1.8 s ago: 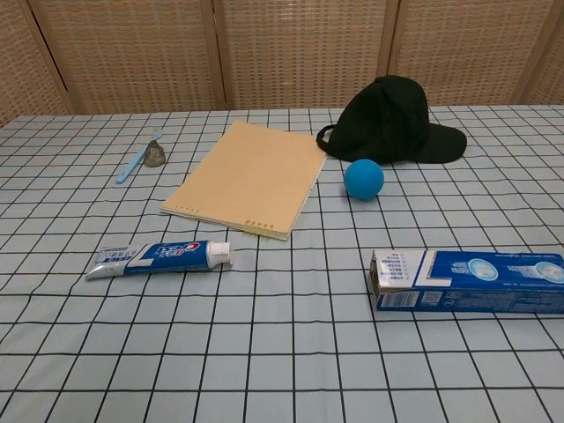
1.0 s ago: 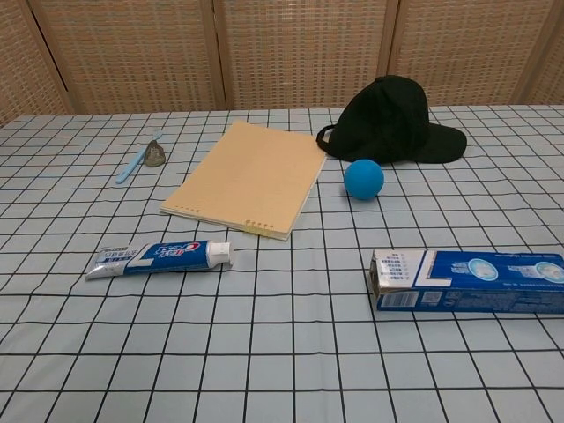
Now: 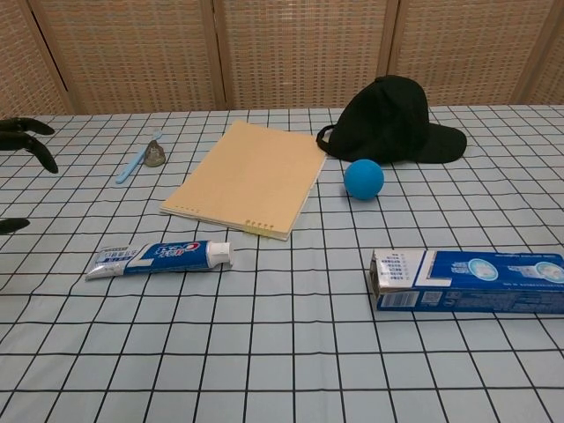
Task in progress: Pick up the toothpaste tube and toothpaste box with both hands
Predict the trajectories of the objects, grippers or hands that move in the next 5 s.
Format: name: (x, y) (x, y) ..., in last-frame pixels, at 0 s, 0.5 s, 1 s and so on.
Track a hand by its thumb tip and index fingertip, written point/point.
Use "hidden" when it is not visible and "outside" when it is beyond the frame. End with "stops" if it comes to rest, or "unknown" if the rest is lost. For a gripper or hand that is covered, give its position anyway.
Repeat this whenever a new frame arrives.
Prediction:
blue and white toothpaste tube: (160, 259) (160, 259) (160, 259) (160, 259) (165, 247) (132, 197) (102, 163) (82, 153) (76, 145) (81, 135) (107, 91)
blue toothpaste box: (476, 281) (476, 281) (476, 281) (476, 281) (476, 281) (476, 281) (476, 281) (476, 281) (475, 281) (470, 273) (446, 204)
left robot hand: (28, 222)/(55, 171) (103, 253)/(118, 214) (121, 266)/(136, 228) (137, 277)/(150, 241) (145, 260)/(150, 233) (112, 208)/(116, 181) (83, 172)/(86, 146) (64, 161)/(67, 136) (59, 153)/(63, 128) (65, 142)/(67, 117) (93, 97)/(92, 71)
right robot hand: outside outside outside outside outside outside outside (539, 311)/(488, 219) (508, 312)/(473, 239) (491, 299)/(478, 248) (464, 231)/(461, 181)

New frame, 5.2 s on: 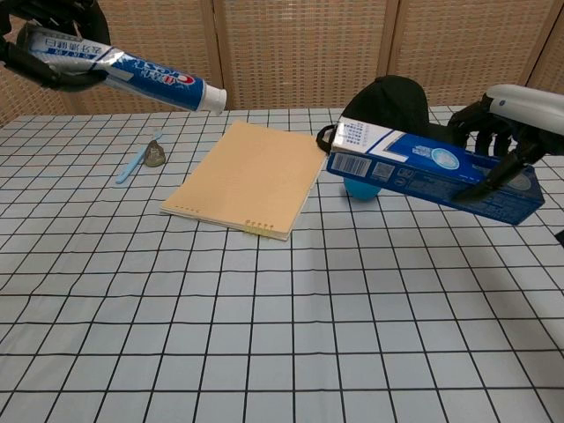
blue and white toothpaste tube: (121, 69) (173, 4) (193, 1) (201, 0) (230, 9) (267, 23) (284, 32) (288, 33) hidden hidden hidden
blue toothpaste box: (435, 171) (402, 118) (406, 102) (413, 98) (413, 98) (412, 98) (413, 94) (431, 69) (479, 21) (497, 16) (491, 95)
left robot hand: (107, 74)/(106, 48) (139, 2)/(141, 0) outside (170, 0)/(172, 0) (197, 3)/(202, 0) (238, 16)/(245, 0) (259, 28)/(266, 0) (235, 21)/(245, 0) (176, 4)/(191, 0) (132, 30)/(155, 0) (101, 86)/(130, 28)
right robot hand: (453, 198)/(455, 148) (420, 148)/(426, 100) (425, 134)/(428, 88) (431, 131)/(433, 85) (432, 131)/(432, 85) (435, 133)/(429, 87) (437, 132)/(431, 84) (446, 99)/(447, 57) (475, 37)/(486, 10) (491, 32)/(503, 0) (502, 123)/(508, 79)

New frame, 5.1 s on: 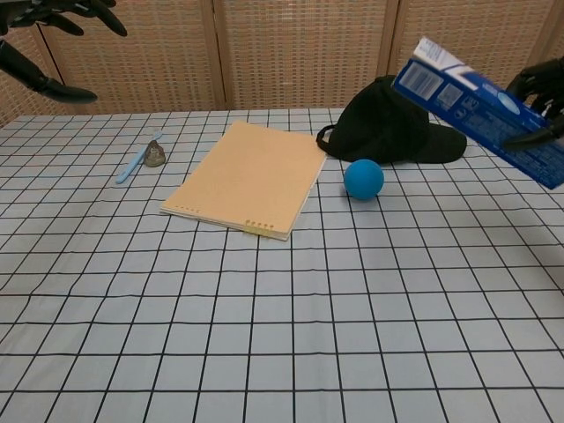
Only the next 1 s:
blue toothpaste box: (489, 115) (478, 208) (462, 241)
left robot hand: (95, 98)/(125, 34) (59, 136)/(90, 70) outside
right robot hand: (504, 145)/(509, 99) (494, 230)/(483, 177) (520, 247)/(491, 162)

